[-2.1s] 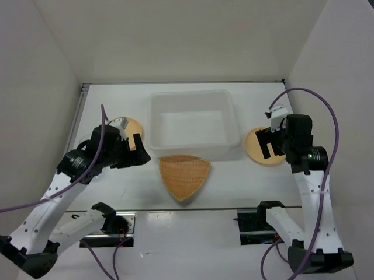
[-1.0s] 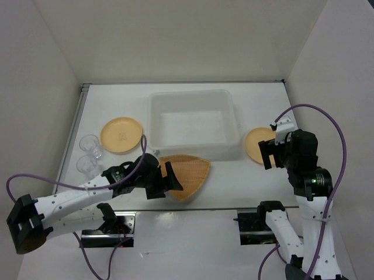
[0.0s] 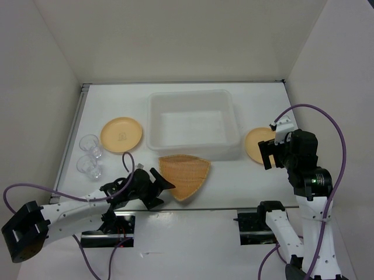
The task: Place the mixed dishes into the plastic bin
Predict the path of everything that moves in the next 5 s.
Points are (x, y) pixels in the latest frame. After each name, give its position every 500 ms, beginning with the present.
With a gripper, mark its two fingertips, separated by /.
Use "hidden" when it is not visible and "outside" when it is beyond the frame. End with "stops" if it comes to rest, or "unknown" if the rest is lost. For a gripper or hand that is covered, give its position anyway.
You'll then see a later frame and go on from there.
triangular woven basket tray: (184, 176) (184, 176) (188, 179) (196, 169) (200, 133) (202, 115) (201, 119) stops
round orange plate: (265, 146) (265, 146) (265, 146) (265, 146) (265, 146) (265, 146) (265, 146) (265, 146) (265, 146) (264, 146) (264, 132)
robot's left gripper: (163, 200)/(174, 186) (170, 188)/(181, 174) (178, 182)/(178, 182) (180, 187)/(180, 187) (192, 124)/(192, 124) (195, 119)/(195, 119) (193, 127)/(197, 121) (190, 131)/(200, 116) (165, 99)/(182, 89) (142, 129)/(161, 120) (140, 134)/(158, 124)
robot's right gripper: (266, 155)/(289, 148) (266, 155)/(289, 147) (266, 155)/(289, 148) (266, 155)/(289, 148) (267, 156)/(291, 149) (270, 156)/(294, 150) (272, 155)/(297, 150) (284, 151)/(310, 151) (276, 153)/(297, 150) (273, 152)/(288, 153) (279, 149)/(279, 149)

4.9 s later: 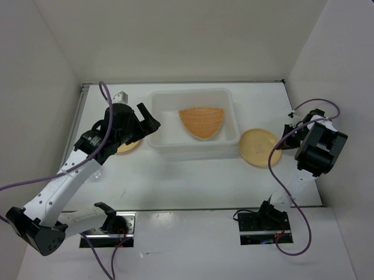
round orange plate: (260, 148) (270, 91) (214, 96) (205, 119) (200, 121) stops
round orange plate: (122, 135) (122, 135) (122, 135) (122, 135) (122, 135) (122, 135) (122, 135) (126, 133) (128, 119) (138, 64) (205, 106)
robot's left gripper: (141, 133)/(159, 123) (137, 134)/(155, 124) (125, 142)/(142, 131) (121, 160)/(138, 147) (124, 157)/(141, 144) (129, 161)/(139, 144) (131, 160)/(134, 142) (130, 157)/(131, 148) (128, 143)/(128, 143) (121, 82)/(121, 82) (186, 115)/(186, 115)
robot's right gripper: (278, 149)/(278, 149) (298, 82)/(298, 82) (228, 89)/(228, 89) (219, 106)/(219, 106) (213, 93)/(228, 80) (259, 130)/(280, 122) (266, 139)/(288, 135) (268, 139)/(290, 136) (269, 139)/(291, 136) (278, 147)/(302, 145) (279, 147)/(303, 147)

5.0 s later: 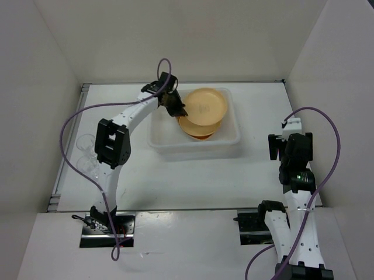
round orange plate: (205, 107) (205, 115) (201, 118) stops
clear plastic cup: (88, 146) (88, 146) (88, 146) (88, 146) (88, 146) (88, 146) (88, 136) (151, 102) (162, 117) (165, 120) (165, 120)
robot's left gripper: (186, 115)/(186, 115) (187, 122)/(187, 122) (174, 125)/(187, 119) (107, 103)/(127, 97) (90, 140)/(109, 134) (89, 145)/(107, 139) (95, 136)/(96, 136) (162, 93)/(164, 92) (169, 123)/(170, 124) (152, 102)/(171, 106) (91, 148)/(110, 136)

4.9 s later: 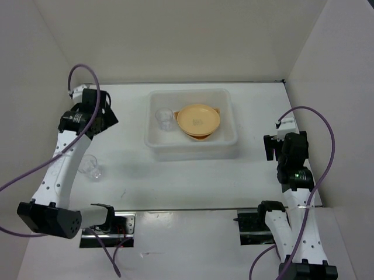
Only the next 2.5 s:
clear plastic cup: (89, 167) (89, 167) (94, 166) (115, 122) (155, 125) (163, 132)
robot's left gripper: (88, 132)/(109, 121) (91, 161)/(106, 146) (98, 162)/(105, 155) (110, 119)/(111, 118) (170, 117)/(172, 117) (172, 137)/(174, 137)

